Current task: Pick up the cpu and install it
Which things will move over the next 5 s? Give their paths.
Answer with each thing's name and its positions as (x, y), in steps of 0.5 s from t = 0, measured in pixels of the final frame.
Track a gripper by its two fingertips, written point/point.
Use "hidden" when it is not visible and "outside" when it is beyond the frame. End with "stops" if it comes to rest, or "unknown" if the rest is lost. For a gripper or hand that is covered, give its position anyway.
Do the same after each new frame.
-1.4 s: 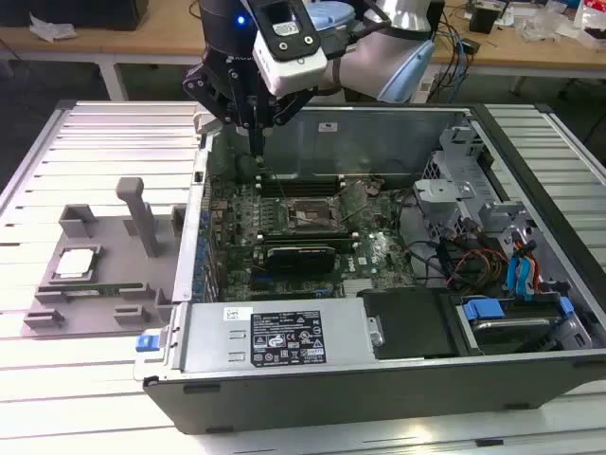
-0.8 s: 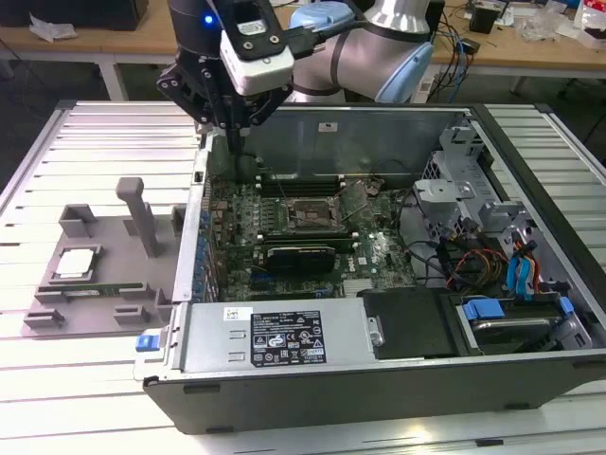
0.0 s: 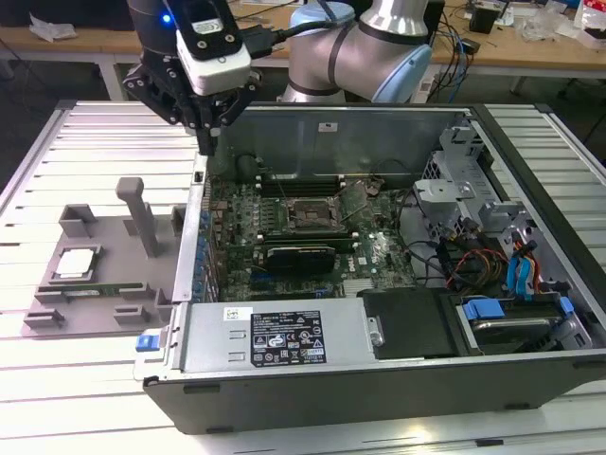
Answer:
gripper: (211, 156)/(210, 156) (197, 156)/(196, 156) (175, 156)/(174, 156) (160, 156)/(159, 156) (150, 157)/(149, 157) (136, 157)/(136, 157) (120, 157)/(120, 157) (109, 157)/(109, 157) (102, 157)/(101, 157) (92, 158)/(92, 158) (83, 158)/(82, 158)

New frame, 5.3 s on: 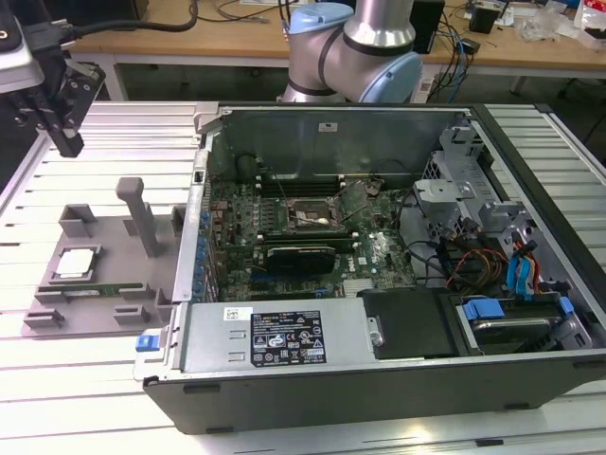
gripper: (79, 158)/(78, 158) (72, 159)/(72, 159) (62, 159)/(62, 159) (57, 160)/(57, 160) (55, 161)/(54, 161) (53, 161)/(53, 161) (52, 165)/(51, 165) (47, 165)/(46, 165) (39, 167)/(38, 167) (27, 167)/(26, 167) (26, 167)/(26, 167)

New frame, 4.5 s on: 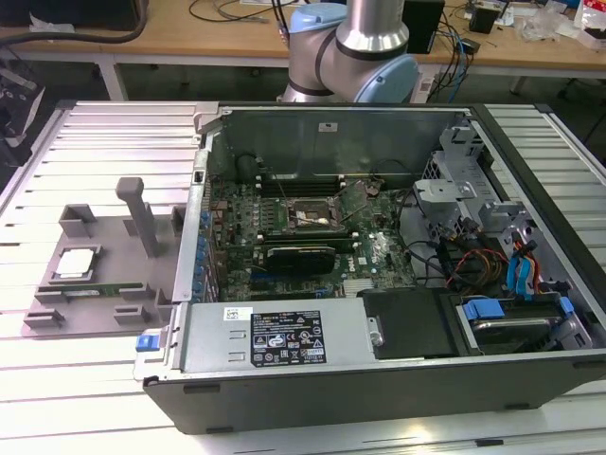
gripper: (27, 167)/(26, 167) (26, 167)/(26, 167) (26, 167)/(26, 167) (26, 167)/(26, 167) (37, 167)/(14, 167) (45, 166)/(4, 165) (46, 168)/(5, 167) (47, 170)/(7, 169) (49, 172)/(8, 171) (50, 174)/(10, 173) (51, 176)/(11, 176)

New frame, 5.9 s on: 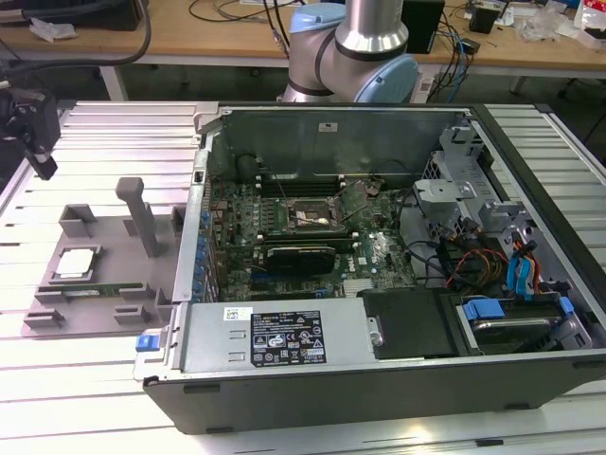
gripper: (54, 180)/(14, 180) (55, 182)/(16, 181) (56, 184)/(17, 183) (57, 186)/(18, 185) (58, 188)/(20, 187) (59, 190)/(21, 189) (60, 191)/(22, 191) (61, 193)/(23, 193) (62, 195)/(25, 194) stops

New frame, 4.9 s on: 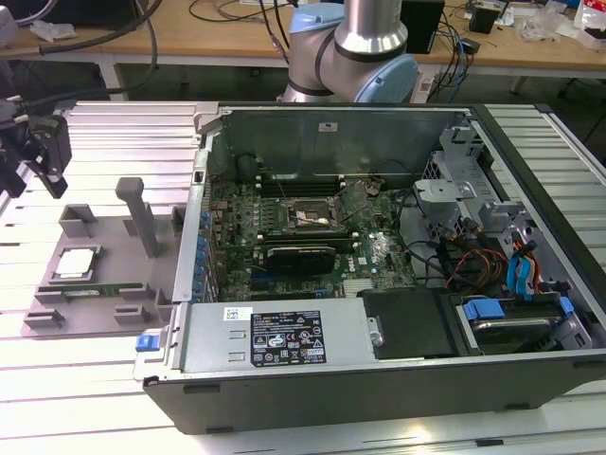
gripper: (64, 198)/(27, 197) (65, 200)/(28, 199) (67, 202)/(30, 201) (67, 204)/(31, 203) (69, 206)/(32, 205) (70, 208)/(34, 207) (72, 211)/(36, 211) (73, 213)/(37, 212) (74, 215)/(39, 214) (76, 217)/(41, 217) (78, 221)/(43, 221)

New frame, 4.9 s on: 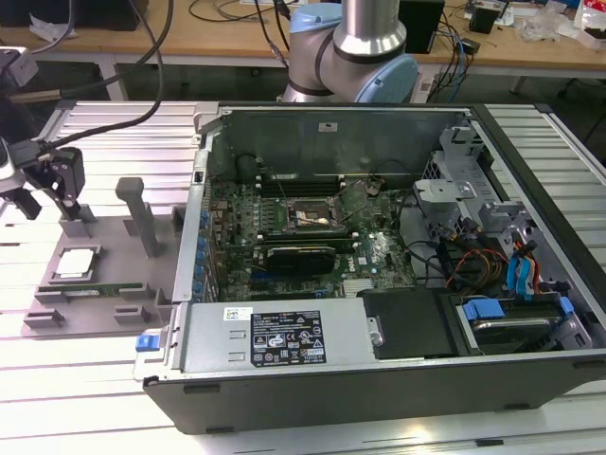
gripper: (78, 220)/(43, 220) (77, 228)/(42, 227) (79, 230)/(44, 231) (81, 233)/(46, 234) (82, 234)/(47, 235) (84, 237)/(50, 238) (86, 241)/(52, 242) (87, 242)/(53, 243) (87, 243)/(53, 244) stops

